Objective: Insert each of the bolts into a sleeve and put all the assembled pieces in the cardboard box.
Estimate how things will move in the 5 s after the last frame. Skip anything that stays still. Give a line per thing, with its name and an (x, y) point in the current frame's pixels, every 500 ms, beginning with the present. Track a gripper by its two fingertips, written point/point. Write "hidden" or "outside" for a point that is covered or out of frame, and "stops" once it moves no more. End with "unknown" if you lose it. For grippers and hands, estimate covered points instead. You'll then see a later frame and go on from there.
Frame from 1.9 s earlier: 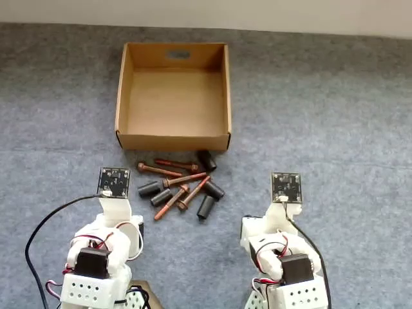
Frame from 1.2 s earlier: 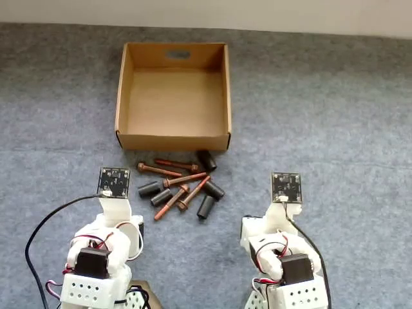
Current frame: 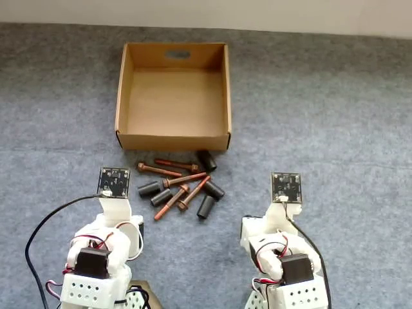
left gripper: (121, 222)/(126, 223) (121, 222)/(126, 223) (121, 222)/(126, 223) (121, 222)/(126, 223) (121, 222)/(126, 223) (121, 222)/(126, 223) (118, 222)/(123, 222) (106, 220)/(112, 220) stops
right gripper: (247, 217)/(257, 218) (247, 217)/(257, 218) (247, 217)/(257, 218) (247, 217)/(257, 218) (247, 217)/(257, 218) (244, 218)/(255, 219) (226, 221)/(237, 221) (201, 215)/(213, 214) (204, 208)/(217, 205) (207, 201)/(220, 196) (203, 204)/(217, 199)

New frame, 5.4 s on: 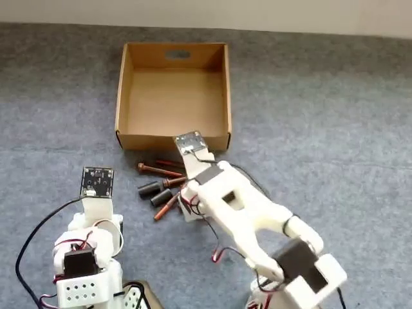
black sleeve: hidden hidden hidden hidden hidden (261, 188) (257, 190) (254, 192) stops
copper bolt: (172, 202) (172, 202) (172, 202) (172, 202) (172, 202) (172, 202) (172, 202) (172, 202) hidden hidden (149, 231)
black sleeve: (162, 198) (162, 198) (162, 198) (162, 198) (162, 198) (162, 198) hidden hidden hidden hidden (163, 188)
left gripper: (104, 221)/(110, 221) (104, 221)/(110, 221) (104, 221)/(110, 221) (104, 221)/(110, 221) (103, 217)/(110, 218) (105, 200)/(115, 203) (133, 195)/(146, 202) (157, 192)/(171, 202) (162, 194)/(170, 201) (156, 207)/(161, 212) (149, 227)/(152, 233)
right gripper: (199, 209)/(214, 203) (229, 209)/(242, 205) (252, 212)/(265, 208) (253, 220)/(266, 216) (259, 212)/(272, 207) (255, 190)/(268, 188) (250, 193)/(264, 191) (247, 195)/(261, 193) stops

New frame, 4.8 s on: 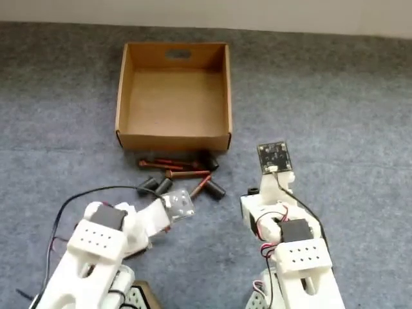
black sleeve: (253, 194) (253, 194) (253, 194) (253, 196) (253, 195) (249, 193) (240, 189) (233, 176) (231, 151) (231, 151) hidden
copper bolt: (149, 231) (150, 231) (149, 233) (148, 232) (147, 231) hidden hidden (175, 120) (198, 106) (223, 114) (228, 111)
left gripper: (148, 227)/(151, 233) (151, 227)/(153, 234) (150, 228)/(153, 235) (149, 228)/(153, 235) (148, 217)/(153, 223) (150, 185)/(156, 191) (157, 144)/(166, 147) (171, 114)/(181, 115) (194, 100)/(205, 101) (220, 108)/(230, 111) (224, 104)/(235, 108)
right gripper: (246, 197)/(260, 195) (246, 197)/(260, 195) (246, 197)/(260, 195) (246, 199)/(260, 197) (246, 198)/(260, 196) (242, 195)/(256, 193) (231, 190)/(247, 187) (223, 175)/(241, 173) (220, 147)/(239, 146) stops

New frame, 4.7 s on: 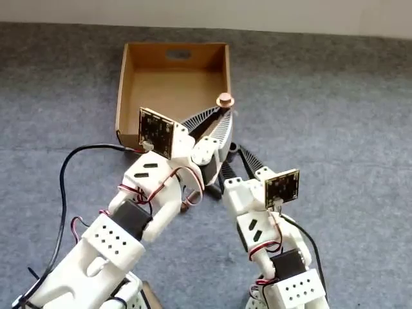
copper bolt: (223, 114) (231, 109) (228, 116) (226, 120) (226, 119) (230, 114) (229, 114) (227, 116) (227, 119) (230, 123) (232, 130)
left gripper: (220, 108)/(230, 111) (227, 102)/(239, 106) (224, 109)/(235, 114) (222, 113)/(233, 117) (221, 112)/(233, 116) (227, 107)/(238, 111) (226, 107)/(237, 111) (224, 108)/(234, 112) (224, 111)/(235, 115) (228, 116)/(238, 120) (229, 122)/(241, 127)

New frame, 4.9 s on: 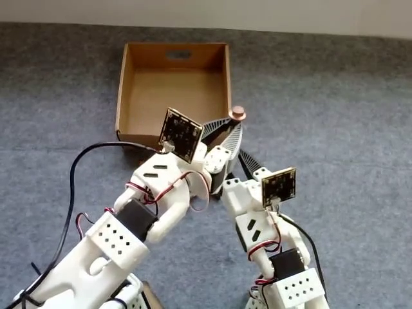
black sleeve: hidden hidden (230, 151) (240, 150) (241, 115) hidden hidden (202, 115) (201, 115) (199, 115) hidden
copper bolt: (232, 127) (230, 141) (229, 154) (238, 153) (240, 119) (219, 113) (202, 110) (202, 118) (200, 118) (199, 118) hidden
left gripper: (231, 120)/(241, 124) (223, 131)/(238, 137) (215, 142)/(234, 151) (151, 148)/(171, 152) (122, 183)/(139, 186) stops
right gripper: (218, 149)/(238, 147) (219, 148)/(238, 147) (220, 148)/(239, 147) (230, 146)/(248, 145) (230, 111)/(250, 110) (211, 108)/(228, 106) (196, 107)/(210, 105) (196, 115)/(209, 113) (195, 114)/(208, 113) (193, 114)/(207, 112) (185, 120)/(198, 117)

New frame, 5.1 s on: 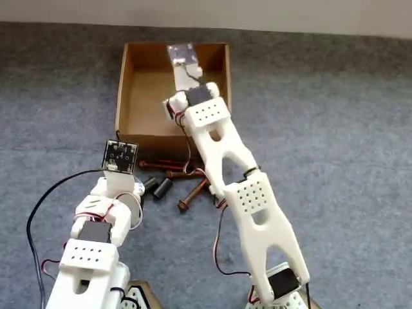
black sleeve: hidden (200, 116) hidden hidden hidden (218, 118) (218, 118) hidden (218, 118) stops
copper bolt: hidden (200, 119) (195, 122) (203, 122) (210, 123) (216, 123) (216, 123) hidden (216, 123) stops
right gripper: (182, 122)/(196, 119) (194, 115)/(207, 114) (188, 118)/(202, 117) (192, 110)/(208, 108) (196, 102)/(213, 100) (201, 93)/(220, 91) (209, 84)/(230, 81) (213, 144)/(233, 136) (209, 194)/(223, 184) (220, 200)/(234, 191) (232, 205)/(245, 197)

